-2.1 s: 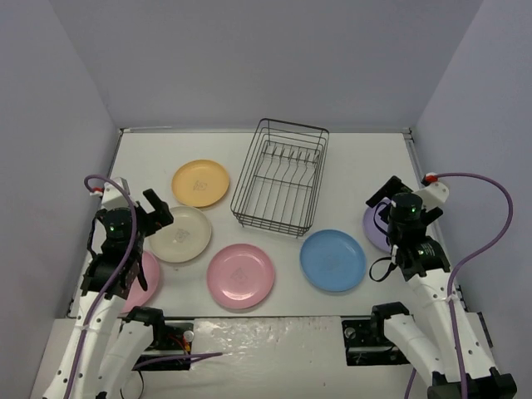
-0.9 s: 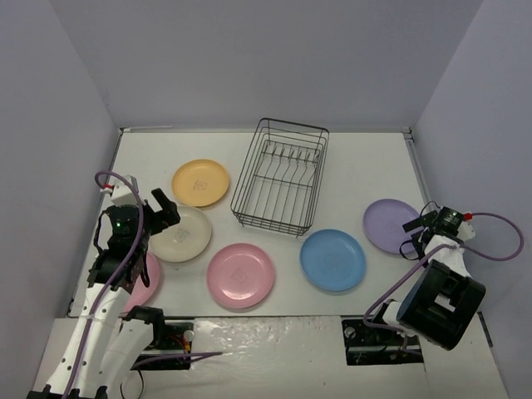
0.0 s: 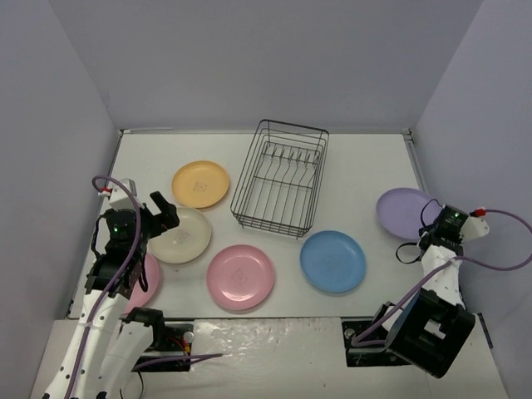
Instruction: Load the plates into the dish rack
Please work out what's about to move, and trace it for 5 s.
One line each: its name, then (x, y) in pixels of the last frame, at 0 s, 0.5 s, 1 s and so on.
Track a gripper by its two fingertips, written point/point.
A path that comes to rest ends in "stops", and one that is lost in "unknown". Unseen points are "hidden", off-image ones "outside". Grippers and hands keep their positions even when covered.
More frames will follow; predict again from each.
purple plate: (410, 214) (376, 148) (331, 134) (326, 137) (318, 137) (313, 136) (318, 135) (317, 139) (313, 146) (312, 154) (312, 157)
robot's right gripper: (429, 233)/(429, 235) (403, 154)/(405, 155) (338, 123)/(339, 123) (327, 122)/(328, 122) (318, 123)/(319, 123) (316, 123)/(317, 122) (322, 118)/(322, 117) (320, 122)/(320, 121) (313, 132)/(314, 131) (315, 147)/(321, 144) (304, 152)/(327, 145)

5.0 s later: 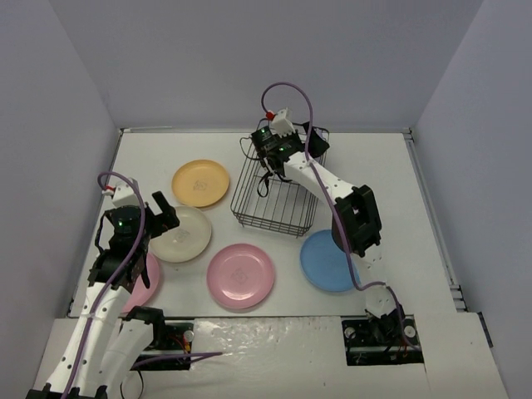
blue plate: (332, 260) (332, 260) (332, 260) (332, 260) (332, 256) (332, 244) (359, 200) (337, 103) (287, 122) (283, 135) (290, 143)
robot's left gripper: (142, 219)/(172, 208) (150, 218)/(179, 207) (157, 217)/(185, 207) (157, 216)/(185, 206) (158, 216)/(186, 206) (157, 216)/(186, 206) (156, 216)/(185, 206) (155, 211)/(184, 201) stops
robot's right gripper: (305, 152)/(327, 145) (303, 141)/(339, 140) (361, 210)/(391, 226) (344, 249)/(369, 267) (345, 260)/(365, 276) (357, 259)/(358, 260) (390, 219)/(391, 220) (354, 102)/(356, 103) (292, 113)/(293, 112) (286, 121)/(286, 121) (291, 126)/(291, 125)

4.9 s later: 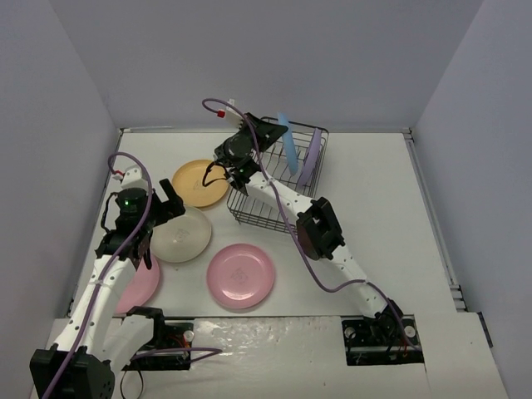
blue plate: (288, 144) (303, 140) (301, 146) (299, 155) (305, 157) stops
pink plate: (240, 276) (240, 276) (240, 276) (240, 276) (240, 276) (240, 276) (240, 276) (240, 276) (240, 276) (243, 274) (252, 273)
robot's left gripper: (152, 209)/(181, 199) (154, 209)/(183, 199) (155, 209)/(184, 199) (155, 208)/(184, 198) (155, 208)/(184, 198) (159, 211)/(187, 201) (159, 207)/(187, 198) (197, 256)/(221, 248) (192, 279)/(218, 269) (210, 273)/(215, 272) (221, 267)/(223, 267)
robot's right gripper: (287, 127)/(287, 126) (302, 122)/(302, 121) (299, 128)/(300, 127) (298, 135)/(299, 132) (294, 146)/(300, 131) (280, 130)/(295, 117) (270, 127)/(305, 118) (306, 170)/(339, 172) (312, 192)/(343, 194) (313, 203)/(344, 206) (303, 225)/(330, 218)

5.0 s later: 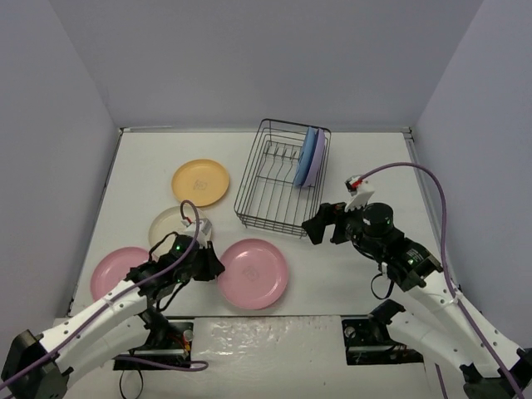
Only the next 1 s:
pink plate: (252, 273) (260, 276) (263, 253)
robot's left gripper: (221, 267)/(223, 267) (230, 263)/(231, 264) (231, 244)/(232, 244)
robot's right gripper: (303, 225)/(330, 218) (289, 238)/(309, 224) (280, 249)/(292, 240)

